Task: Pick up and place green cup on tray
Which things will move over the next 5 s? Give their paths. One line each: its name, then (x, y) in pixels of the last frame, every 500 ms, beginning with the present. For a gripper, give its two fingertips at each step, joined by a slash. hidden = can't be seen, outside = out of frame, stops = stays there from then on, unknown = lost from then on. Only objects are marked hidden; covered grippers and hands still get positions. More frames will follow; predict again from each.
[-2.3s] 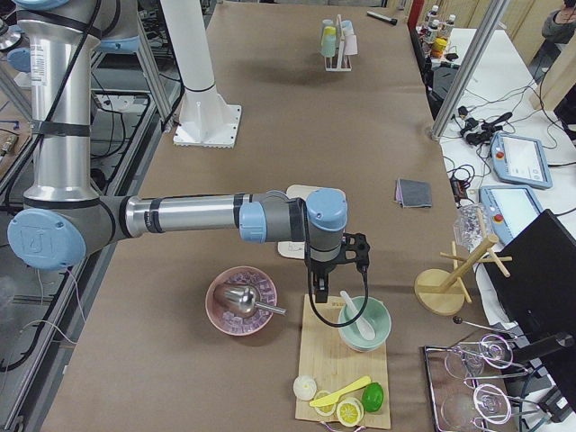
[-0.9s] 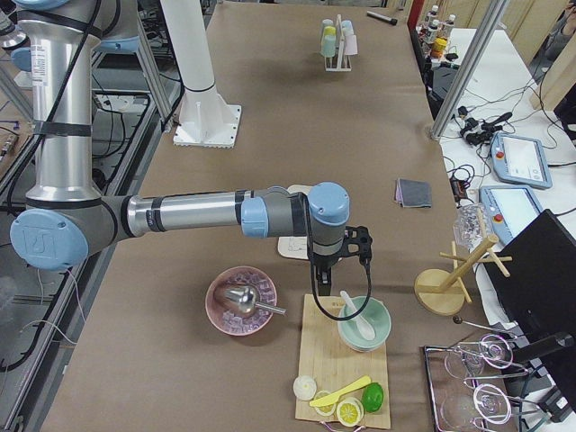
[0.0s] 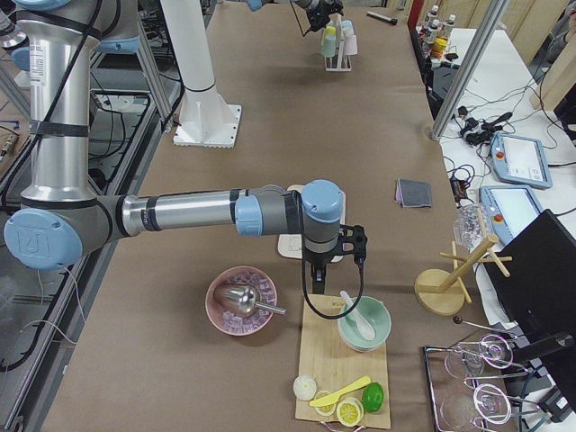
cream rectangular tray: (313, 223) (313, 223) (313, 223) (313, 223) (313, 223) (312, 223) (308, 222) (306, 220) (311, 220) (316, 209) (322, 193)
robot's left gripper: (341, 17)/(325, 28) (351, 39)/(336, 37) (350, 50)/(337, 42) (347, 51)/(335, 43) (343, 52)/(332, 43) (344, 46)/(333, 38) (338, 47)/(327, 38) (332, 49)/(321, 40) (331, 48)/(320, 40) (333, 49)/(322, 41) (336, 50)/(326, 42)
robot's right gripper: (318, 258)/(318, 288) (320, 229)/(319, 256) (307, 216)/(307, 240) (302, 238)/(304, 262) (299, 245)/(301, 269) (300, 250)/(301, 268) (300, 256)/(301, 263) (300, 258)/(301, 260) (304, 256)/(304, 258) (308, 246)/(308, 247) (316, 226)/(316, 227)

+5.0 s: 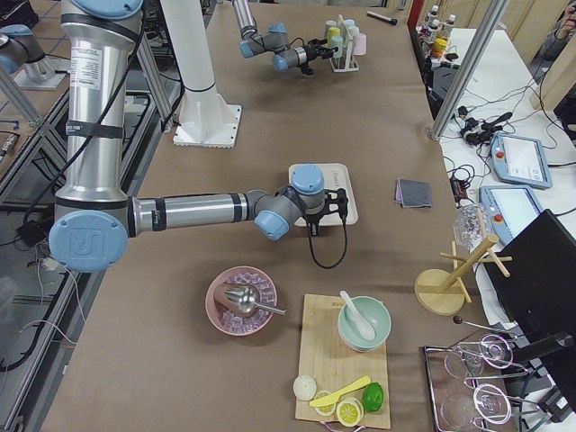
pale green cup: (337, 47) (337, 47) (337, 47) (337, 47) (337, 47) (338, 47) (338, 46) (336, 42) (331, 34) (326, 26) (319, 36)
cream rectangular tray: (322, 193) (332, 167) (343, 141) (342, 131) (338, 127) (333, 126) (329, 127) stops
robot's left gripper: (336, 50)/(326, 42) (338, 50)/(328, 43) (342, 51)/(333, 44) (345, 51)/(335, 43) (345, 50)/(335, 43) (345, 50)/(336, 43) (345, 48)/(336, 42) (345, 46)/(338, 41) (344, 36)/(337, 32) (339, 21)/(331, 19) (320, 36)/(311, 42)
robot's right gripper: (316, 226)/(316, 227) (335, 195)/(335, 196) (342, 170)/(342, 171) (336, 153)/(336, 154) (328, 149)/(327, 150) (322, 149)/(322, 150) (318, 150)/(318, 151) (318, 152)/(318, 153) (320, 145)/(319, 156) (326, 138)/(325, 157) (342, 144)/(339, 165)

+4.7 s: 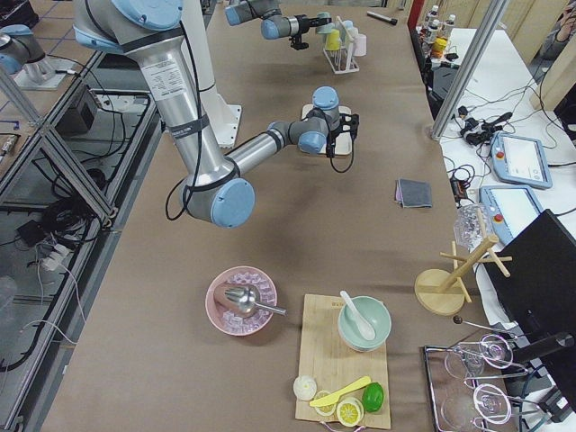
pale green cup: (324, 23) (315, 47) (307, 71) (304, 84) (303, 91) (312, 98) (320, 105) (328, 111) (332, 111) stops
robot's left gripper: (331, 22)/(322, 22) (317, 55)/(308, 64) (310, 78)/(301, 89) (299, 89)/(291, 99) (305, 97)/(300, 106) (318, 107)/(314, 117) (325, 113)/(323, 123) (329, 115)/(328, 124) (335, 116)/(334, 126) stops
robot's right gripper: (334, 138)/(332, 157) (339, 153)/(335, 174) (328, 175)/(328, 197) (314, 208)/(316, 231) (292, 255)/(295, 284) (282, 273)/(285, 304) (284, 261)/(285, 293) stops

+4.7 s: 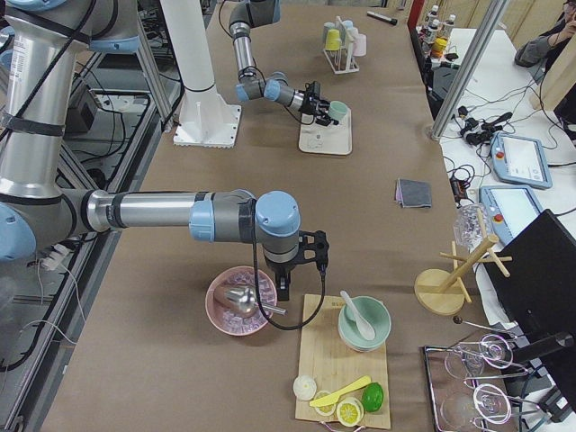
pale green cup: (337, 112) (333, 113) (331, 114) (330, 115) (328, 116) (327, 117) stops
robot's left gripper: (337, 115)/(337, 125) (335, 115)/(335, 125) (331, 116)/(333, 126) (331, 117)/(332, 127) (329, 118)/(330, 128) (327, 116)/(328, 130) (326, 111)/(327, 124) (325, 94)/(324, 107) (322, 75)/(315, 86) (328, 66)/(321, 78) (343, 49)/(335, 61)

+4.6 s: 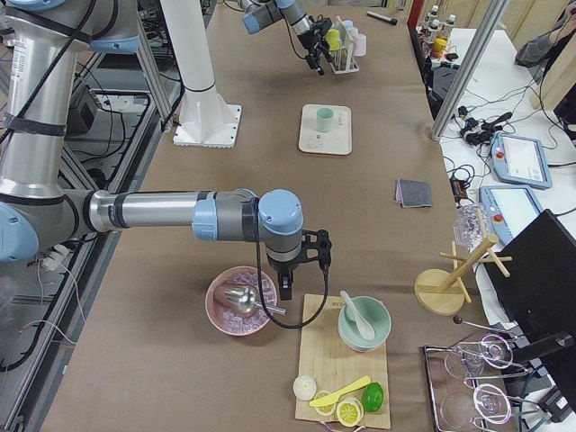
robot's left gripper: (330, 65)/(322, 77) (346, 44)/(337, 57) (350, 12)/(342, 23) outside/(329, 3) outside/(315, 0) outside/(314, 1) outside outside stops

